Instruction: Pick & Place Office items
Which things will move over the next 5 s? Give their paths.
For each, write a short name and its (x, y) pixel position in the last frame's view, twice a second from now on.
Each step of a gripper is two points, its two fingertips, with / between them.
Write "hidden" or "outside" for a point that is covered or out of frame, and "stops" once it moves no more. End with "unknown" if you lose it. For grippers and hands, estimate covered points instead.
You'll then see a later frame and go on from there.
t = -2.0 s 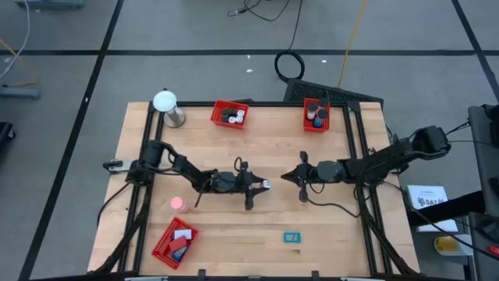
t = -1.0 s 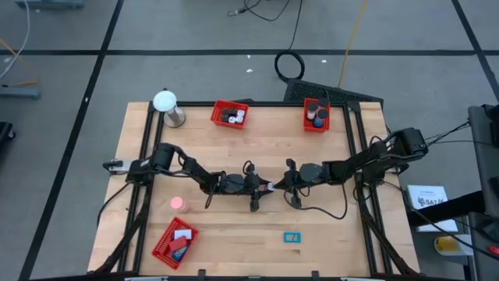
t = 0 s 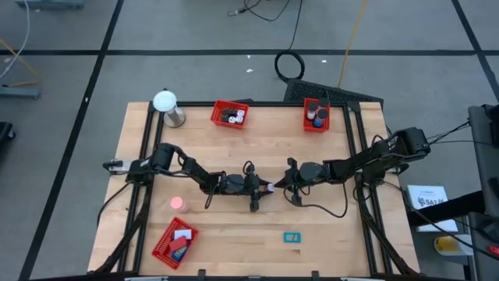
small white-capped ink bottle: (268, 187) (268, 188) (268, 188) (268, 189) (268, 190) (267, 190) (261, 189) (256, 189) (256, 190) (258, 191) hidden
robot's left gripper: (272, 185)/(273, 191) (272, 185)/(273, 192) (272, 185)/(273, 192) (272, 185)/(273, 192) (272, 186)/(273, 193) (272, 187)/(273, 194) (269, 186)/(270, 197) (256, 180)/(258, 192) (257, 182)/(260, 194) (259, 186)/(260, 192) (234, 132)/(239, 137)

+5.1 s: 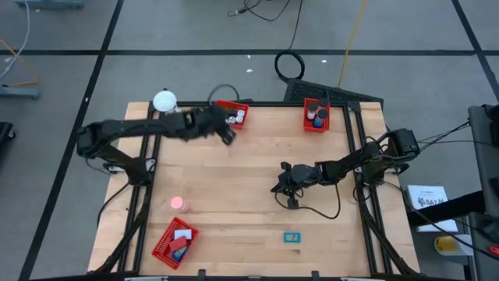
robot's left gripper: (226, 120)/(230, 124) (216, 110)/(221, 112) (218, 111)/(223, 113) (216, 113)/(225, 117) (222, 119)/(225, 122) (222, 166)/(223, 167) (181, 186)/(185, 189) (166, 193)/(180, 202) (169, 197)/(183, 207) (172, 200)/(181, 206) (204, 171)/(211, 179)

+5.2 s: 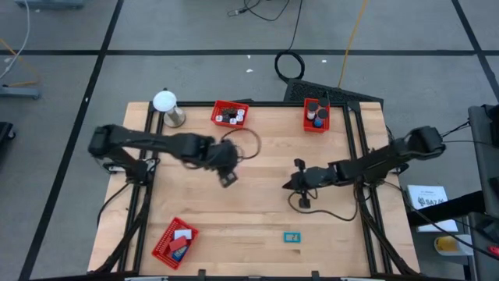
robot's left gripper: (225, 158)/(230, 167) (258, 154)/(261, 164) (263, 158)/(264, 167) (263, 156)/(266, 168) (257, 146)/(259, 159) (246, 164)/(247, 169) (232, 159)/(233, 163) stops
robot's right gripper: (282, 187)/(282, 187) (293, 183)/(293, 183) (293, 182)/(293, 182) (293, 182)/(293, 182) (292, 182)/(292, 181) (288, 172)/(289, 167) (279, 158)/(285, 146) (264, 170)/(268, 153) (263, 171)/(266, 156) (262, 167)/(264, 158) (293, 126)/(299, 118)

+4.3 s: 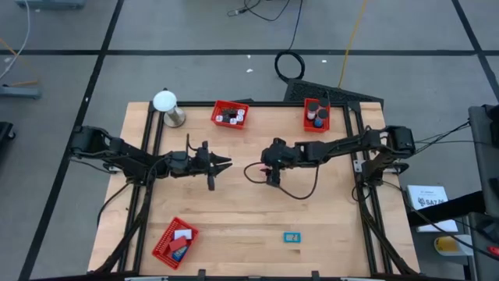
pink-capped bottle: (265, 165) hidden hidden (313, 114) stops
small blue box: (292, 237) (292, 237) (292, 237) (292, 237) (292, 237) (292, 237) (292, 237) (292, 237) (292, 237) (292, 237) (291, 223)
robot's left gripper: (232, 160)/(233, 164) (232, 160)/(233, 164) (232, 160)/(233, 164) (232, 160)/(233, 164) (232, 160)/(233, 164) (232, 160)/(233, 164) (231, 157)/(232, 160) (233, 167)/(233, 168) (233, 168)/(233, 169) stops
robot's right gripper: (261, 170)/(263, 160) (279, 144)/(284, 135) (303, 116)/(310, 109) (308, 113)/(315, 108) (306, 117)/(314, 111) (307, 113)/(317, 105) (314, 122)/(316, 119) (301, 173)/(301, 172) (301, 232)/(302, 219) (296, 246)/(296, 232) (298, 230)/(298, 223)

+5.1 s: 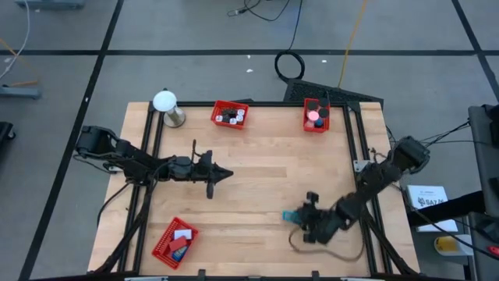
small blue box: (291, 216) (271, 179) (271, 173) (271, 174) (255, 180) (196, 216) (181, 231) stops
robot's left gripper: (234, 174)/(234, 174) (244, 163)/(244, 170) (266, 161)/(267, 179) (275, 167)/(275, 179) (261, 176)/(261, 186) (204, 215)/(206, 222) (178, 227)/(182, 235) (177, 221)/(182, 233) (191, 214)/(192, 220) (230, 184)/(230, 185) (222, 154)/(222, 154)
robot's right gripper: (293, 222)/(294, 214) (272, 185)/(273, 178) (273, 178)/(273, 170) (273, 180)/(273, 172) (271, 185)/(272, 168) (273, 176)/(273, 174) (273, 175)/(273, 175) (273, 175)/(273, 175) (273, 175)/(273, 175) (275, 165)/(275, 165) (297, 142)/(297, 142)

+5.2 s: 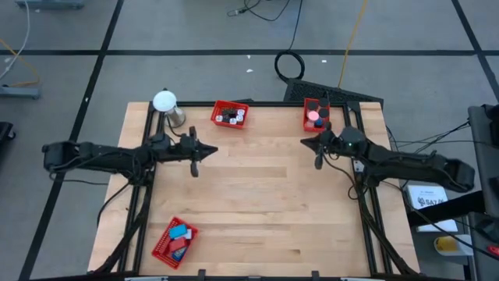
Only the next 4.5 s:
robot's left gripper: (218, 149)/(218, 149) (213, 145)/(213, 145) (205, 141)/(205, 141) (204, 138)/(204, 138) (197, 140)/(197, 140) (193, 141)/(193, 141) (194, 144)/(194, 144) stops
robot's right gripper: (301, 140)/(301, 140) (306, 140)/(306, 140) (314, 140)/(314, 140) stops

